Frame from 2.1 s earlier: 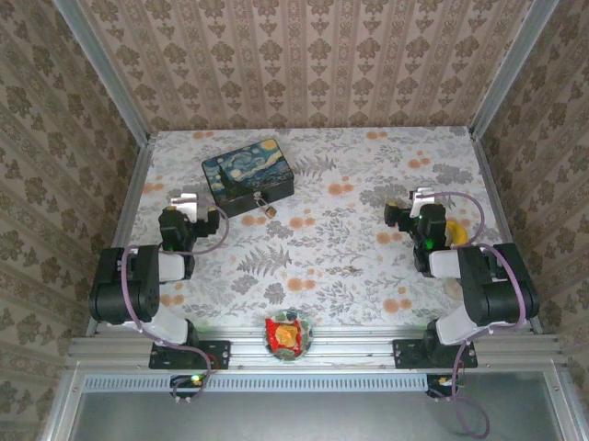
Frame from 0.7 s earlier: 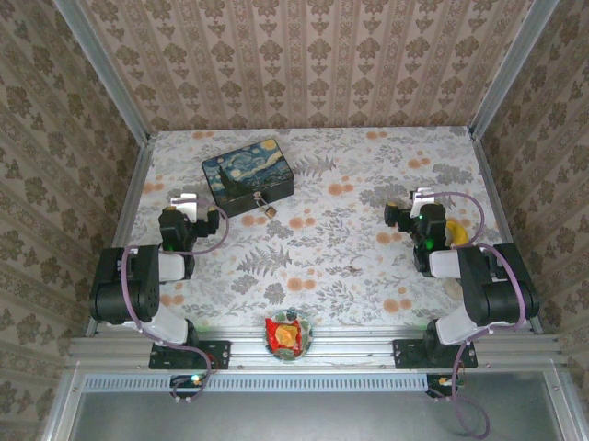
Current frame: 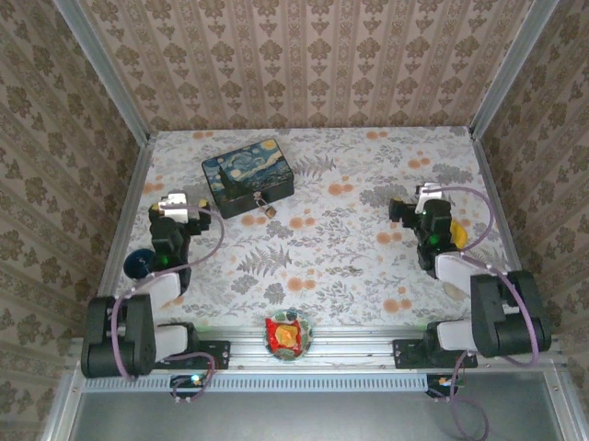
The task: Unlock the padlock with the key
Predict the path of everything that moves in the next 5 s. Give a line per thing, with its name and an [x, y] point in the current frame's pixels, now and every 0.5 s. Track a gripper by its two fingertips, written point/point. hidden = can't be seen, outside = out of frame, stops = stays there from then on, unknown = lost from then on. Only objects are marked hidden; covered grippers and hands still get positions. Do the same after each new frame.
small silver key: [352, 269] [352, 269] [352, 269] [352, 269] [352, 269] [345, 266] [339, 262] [332, 249] [326, 236] [321, 225] [320, 225]
robot's left gripper: [166, 202]/[200, 201] [171, 211]/[204, 205] [205, 224]/[235, 220] [201, 226]/[231, 219] [200, 227]/[231, 221] [200, 228]/[230, 221] [199, 232]/[229, 224] [205, 228]/[234, 222] [230, 218]/[258, 225] [285, 224]/[305, 245] [307, 215]/[318, 229]
robot's right gripper: [398, 199]/[431, 200] [396, 203]/[424, 207] [367, 253]/[383, 252] [350, 266]/[358, 265] [348, 271]/[356, 269] [349, 268]/[349, 268] [341, 257]/[341, 257] [334, 238]/[334, 238] [330, 226]/[330, 226] [322, 221]/[322, 222] [321, 221]/[321, 222]

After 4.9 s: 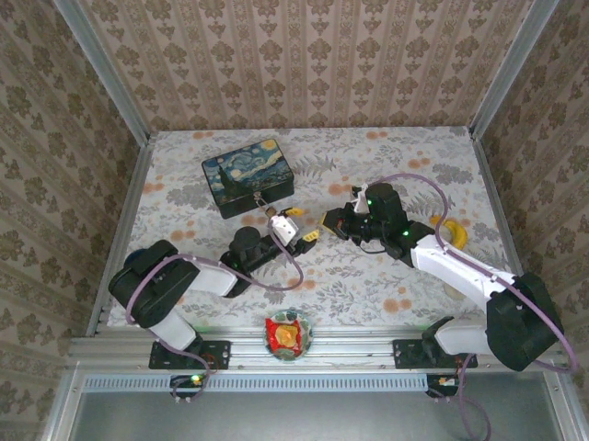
small silver key: [320, 225] [320, 225] [320, 225] [317, 227] [294, 223] [283, 244] [277, 256] [280, 258] stops
robot's left gripper: [305, 213]/[318, 230] [314, 218]/[321, 227] [319, 223]/[319, 224] [318, 226]/[318, 226] [293, 224]/[293, 224] [280, 252]/[280, 253] [274, 262]/[274, 262] [277, 264]/[277, 264] stops
robot's right gripper: [321, 222]/[321, 222] [320, 222]/[321, 222] [320, 221]/[320, 221] [320, 222]/[322, 224] [329, 215]/[337, 214] [301, 234]/[310, 227] [283, 244]/[289, 234] [280, 251]/[282, 244] stops

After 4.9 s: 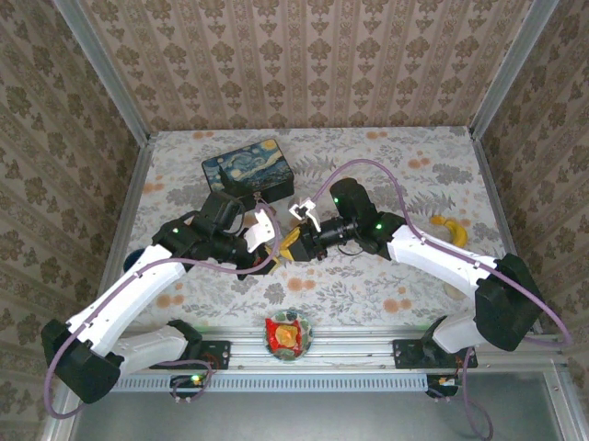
small silver key: [282, 259] [282, 253] [290, 240] [306, 222] [316, 213] [314, 203] [308, 201] [306, 200] [305, 198] [305, 198] [298, 205]
robot's left gripper: [278, 264]/[278, 264] [278, 263]/[278, 263] [272, 244]/[279, 259] [245, 218]/[270, 231] [254, 207]/[278, 216] [279, 206]/[291, 212] [300, 198]/[304, 202] [305, 202]/[305, 203] [305, 200]/[306, 201] [305, 200]/[305, 200] [294, 206]/[294, 206]
robot's right gripper: [282, 252]/[282, 247] [284, 252]/[284, 252] [292, 240]/[292, 240] [311, 222]/[311, 221] [320, 213]/[321, 213] [321, 204]/[321, 204] [315, 202]/[316, 202] [313, 201]/[314, 201] [312, 200]/[313, 200] [312, 199]/[312, 199] [308, 203]/[311, 202]

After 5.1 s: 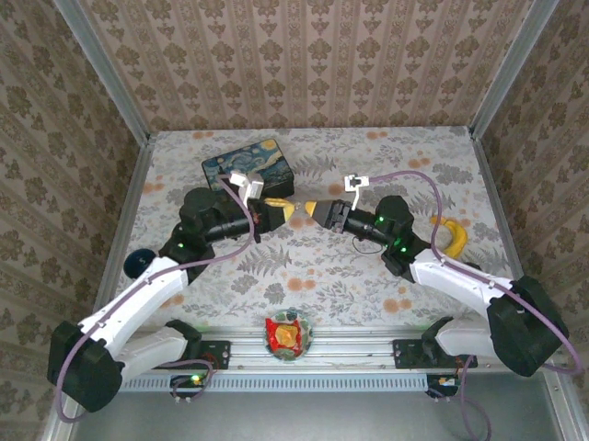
small silver key: [296, 207] [295, 223] [296, 231] stops
robot's left gripper: [293, 207]/[293, 207] [292, 224]/[292, 224] [295, 236]/[295, 236] stops
robot's right gripper: [307, 205]/[312, 204] [309, 227]/[312, 216] [300, 233]/[301, 225] [296, 237]/[296, 230] [296, 242]/[296, 234] [295, 239]/[295, 232] stops

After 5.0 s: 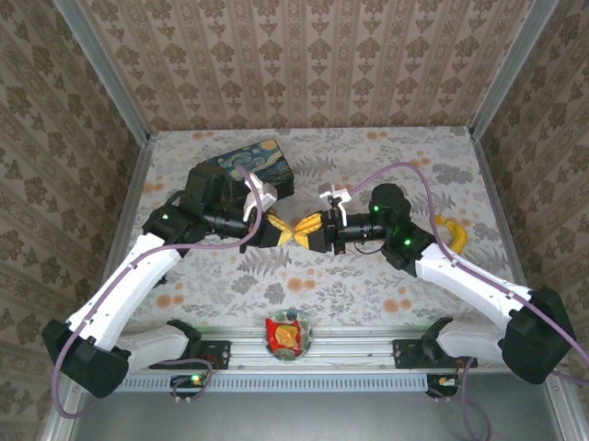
small silver key: [294, 233] [293, 232] [293, 232] [293, 232] [295, 230] [298, 226] [309, 226] [319, 224] [329, 226] stops
robot's left gripper: [291, 235]/[291, 235] [291, 235]/[291, 235] [291, 234]/[291, 234] [291, 233]/[291, 233] [290, 230]/[290, 232] [260, 196]/[277, 214] [235, 211]/[263, 206] [248, 206]/[273, 196] [255, 207]/[276, 196] [255, 215]/[270, 207] [256, 217]/[267, 212]
robot's right gripper: [296, 236]/[296, 231] [296, 234]/[297, 227] [295, 235]/[295, 230] [294, 236]/[294, 233] [294, 233]/[294, 233] [299, 229]/[299, 229] [313, 227]/[313, 226] [323, 226]/[323, 226] [333, 227]/[333, 226] stops

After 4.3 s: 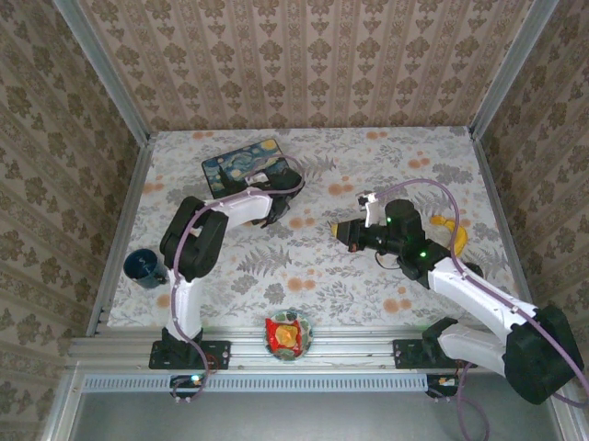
small silver key: [330, 225] [330, 225] [329, 224] [329, 224] [332, 234] [341, 245] [355, 263] [353, 273] [341, 268] [333, 263] [325, 259]
Starry Night tin box: [248, 177] [248, 177] [248, 177] [248, 177] [256, 184] [267, 192] [280, 202] stops
robot's left gripper: [255, 212]/[273, 203] [255, 218]/[267, 212] [255, 215]/[267, 211] [258, 213]/[266, 210] [263, 213]/[270, 210] [283, 231]/[291, 229] [299, 243]/[306, 240] [302, 243]/[309, 240] [306, 242]/[313, 238] [309, 240]/[315, 235] [311, 237]/[317, 232]
robot's right gripper: [334, 227]/[334, 227] [332, 224]/[333, 224] [331, 224]/[332, 224] [330, 225]/[331, 225] [331, 228]/[332, 228] [344, 248]/[344, 248] [357, 263]/[357, 263] [354, 271]/[354, 271] [344, 269]/[345, 269] [330, 259]/[330, 259] [325, 259]/[326, 259]

